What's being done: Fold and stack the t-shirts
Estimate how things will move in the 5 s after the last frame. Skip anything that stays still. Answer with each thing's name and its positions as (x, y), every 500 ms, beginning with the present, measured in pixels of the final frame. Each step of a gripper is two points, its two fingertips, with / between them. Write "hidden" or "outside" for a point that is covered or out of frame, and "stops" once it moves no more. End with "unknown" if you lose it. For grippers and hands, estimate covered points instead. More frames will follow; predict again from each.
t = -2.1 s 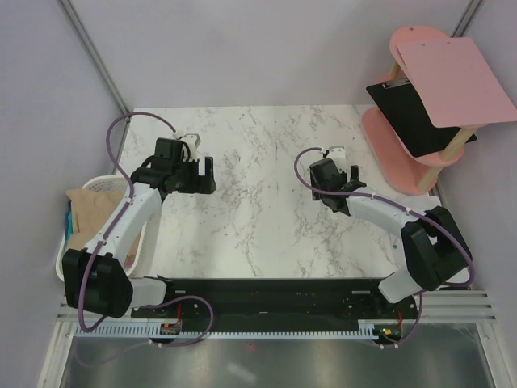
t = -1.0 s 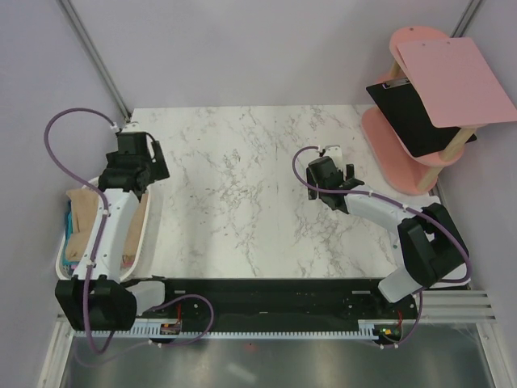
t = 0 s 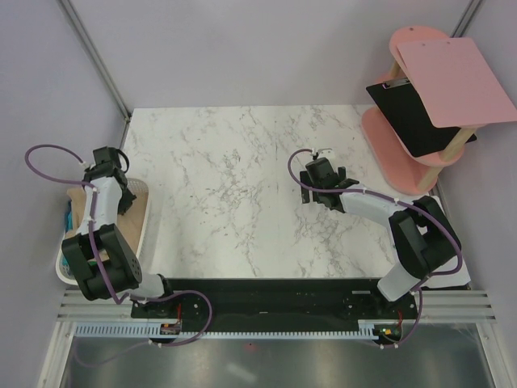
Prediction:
tan t-shirt: (105, 223) (106, 208) (148, 185) (241, 187) (259, 187) (232, 183) (236, 205) (251, 204) stops
robot's left gripper: (122, 212)/(122, 212) (109, 187)/(109, 187) (151, 151)/(151, 151) (248, 174)/(248, 174) (273, 165)/(273, 165) (217, 147)/(217, 147) (272, 172)/(279, 174) (252, 171)/(280, 179) (228, 179)/(254, 180) (232, 185)/(255, 185) (244, 185)/(244, 185)
robot's right gripper: (309, 195)/(335, 192) (310, 198)/(336, 195) (316, 194)/(342, 193) (330, 184)/(358, 186) (336, 182)/(364, 185) (336, 183)/(363, 185) (335, 183)/(362, 186) stops

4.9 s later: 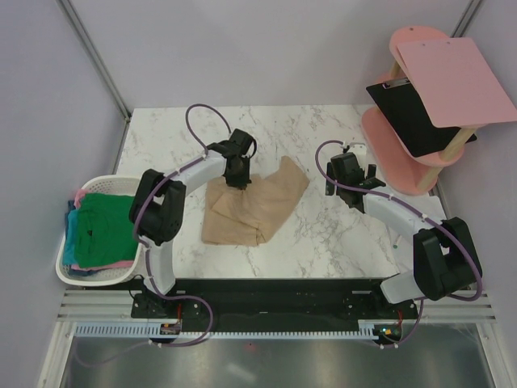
tan t-shirt: (252, 204) (249, 191) (286, 180) (285, 181) (255, 222) (252, 227) (252, 227) (252, 227) (247, 224) (242, 213) (250, 220)
robot's left gripper: (244, 187)/(244, 187) (247, 144)/(247, 144) (316, 108)/(316, 108) (254, 94)/(254, 94) (215, 209)/(215, 209) (189, 221)/(217, 213) (204, 173)/(232, 171) (217, 183)/(239, 183) (226, 186)/(226, 186) (209, 157)/(209, 157) (196, 192)/(219, 190)
robot's right gripper: (335, 187)/(363, 189) (342, 185)/(369, 189) (359, 180)/(385, 189) (356, 181)/(381, 190) (340, 194)/(365, 201) (326, 203)/(351, 208) (328, 207)/(353, 212) (321, 219)/(346, 223) (325, 228)/(325, 228) (318, 177)/(318, 177) (332, 214)/(332, 214)

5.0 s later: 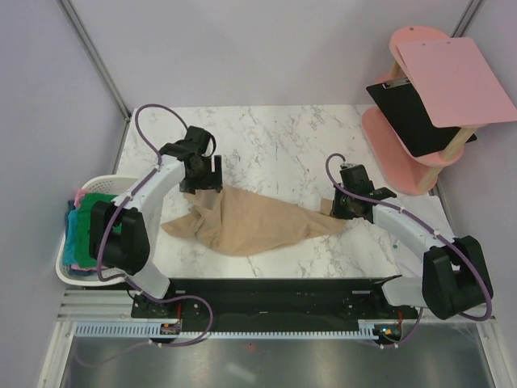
tan t-shirt: (250, 221) (250, 219) (250, 200) (246, 209) (243, 211) (240, 199) (242, 213) (242, 220) stops
robot's left gripper: (196, 192)/(219, 190) (217, 191)/(217, 191) (203, 152)/(203, 152) (186, 221)/(213, 216) (203, 207)/(225, 203) (210, 166)/(210, 166) (207, 204)/(207, 204) (195, 228)/(221, 222) (185, 233)/(213, 227) (189, 228)/(216, 225) (206, 227)/(206, 227)
robot's right gripper: (332, 214)/(332, 214) (331, 211)/(331, 211) (328, 191)/(328, 191) (333, 216)/(333, 216) (333, 216)/(333, 216) (331, 211)/(331, 211) (333, 205)/(333, 205) (334, 216)/(334, 216) (326, 204)/(339, 205) (320, 195)/(345, 197) (312, 210)/(312, 210)

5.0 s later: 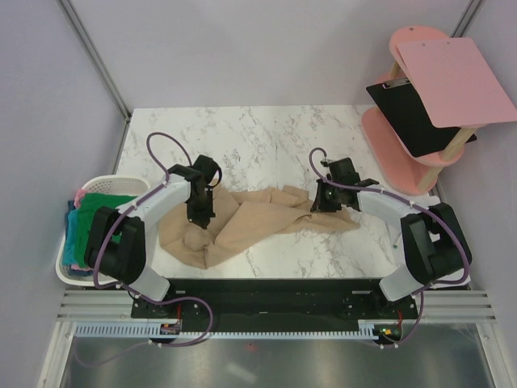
tan t-shirt: (245, 221) (238, 212) (247, 213) (248, 215) (249, 215) (249, 215) (249, 215) (249, 215) (247, 211) (241, 202) (246, 207)
robot's left gripper: (206, 227)/(206, 227) (201, 198)/(201, 198) (196, 204)/(217, 200) (226, 203)/(240, 201) (239, 206)/(239, 206) (216, 171)/(223, 170) (229, 192)/(244, 191) (236, 201)/(251, 201) (239, 196)/(239, 196) (224, 155)/(224, 155) (216, 197)/(216, 197)
robot's right gripper: (312, 210)/(312, 210) (305, 168)/(305, 168) (327, 224)/(327, 224) (329, 233)/(329, 233) (328, 233)/(328, 233) (327, 231)/(327, 231) (325, 231)/(325, 231) (325, 230)/(325, 230) (324, 228)/(324, 228) (319, 221)/(319, 221) (308, 216)/(330, 219)

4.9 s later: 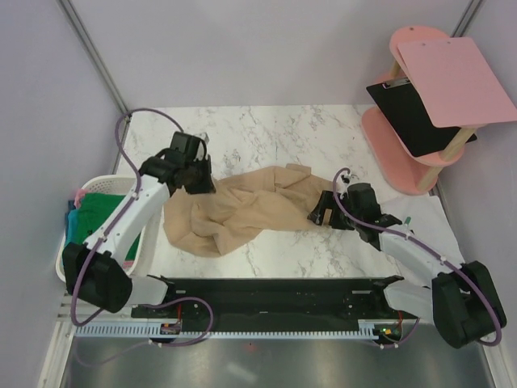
tan t-shirt: (246, 207) (246, 210) (246, 210) (246, 210) (246, 211) (246, 212) (246, 213) (246, 213) (248, 213) (252, 215) (252, 215)
robot's left gripper: (214, 191)/(214, 191) (225, 257)/(229, 256) (213, 245)/(240, 243) (224, 247)/(225, 247) (216, 224)/(216, 224) (200, 197)/(200, 197) (187, 192)/(187, 192) (160, 162)/(160, 162) (178, 211)/(178, 211) (178, 239)/(178, 239) (179, 238)/(179, 238)
robot's right gripper: (308, 217)/(330, 221) (298, 206)/(318, 208) (295, 207)/(315, 208) (295, 208)/(315, 209) (306, 200)/(328, 202) (312, 189)/(336, 192) (328, 198)/(328, 198) (331, 167)/(331, 167) (327, 210)/(347, 223) (326, 192)/(348, 201) (334, 197)/(345, 200)

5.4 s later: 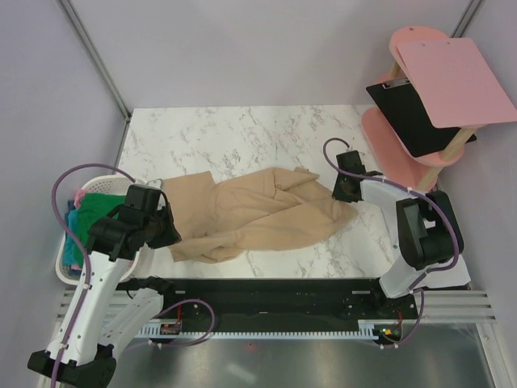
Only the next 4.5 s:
tan t-shirt: (252, 215) (257, 212) (261, 210) (262, 209) (262, 209) (263, 210) (266, 214) stops
robot's left gripper: (179, 237)/(179, 237) (180, 230)/(180, 230) (182, 225)/(182, 225) (183, 223)/(183, 223) (184, 223)/(184, 223) (184, 223)/(184, 223) (180, 206)/(180, 206) (180, 217)/(180, 217) (178, 210)/(178, 210) (178, 210)/(178, 210)
robot's right gripper: (339, 197)/(339, 197) (352, 184)/(352, 184) (347, 198)/(347, 198) (342, 203)/(343, 203) (339, 204)/(342, 205) (351, 192)/(351, 192) (354, 187)/(365, 191) (340, 203)/(366, 210) (355, 215)/(369, 219) (360, 215)/(360, 215)

